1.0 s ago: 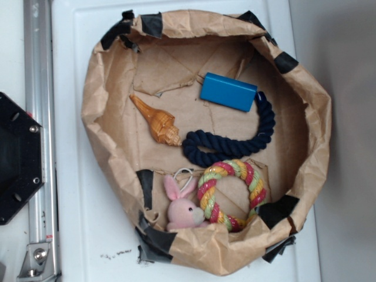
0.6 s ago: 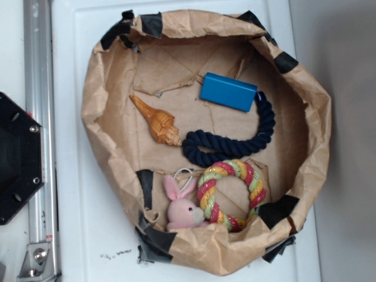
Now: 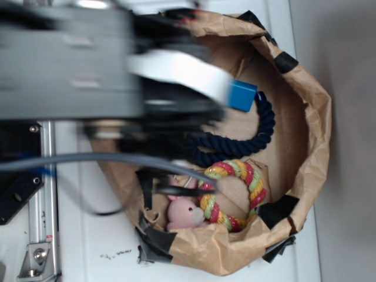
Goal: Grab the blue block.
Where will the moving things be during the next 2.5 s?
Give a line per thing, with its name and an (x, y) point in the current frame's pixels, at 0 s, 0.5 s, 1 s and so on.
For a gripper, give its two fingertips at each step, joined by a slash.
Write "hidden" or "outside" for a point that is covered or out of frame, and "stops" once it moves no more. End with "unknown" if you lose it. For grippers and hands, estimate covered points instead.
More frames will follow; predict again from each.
blue rectangular block: (229, 92) hidden (229, 92) (229, 92) (228, 91) (208, 102)
navy twisted rope: (233, 139) (233, 138) (234, 132) (238, 134) stops
robot's right gripper: (180, 49)/(181, 124) (235, 55)/(221, 112) (235, 39)/(216, 91) (239, 58)/(221, 105) (236, 71)/(230, 108) (216, 75)/(211, 116)

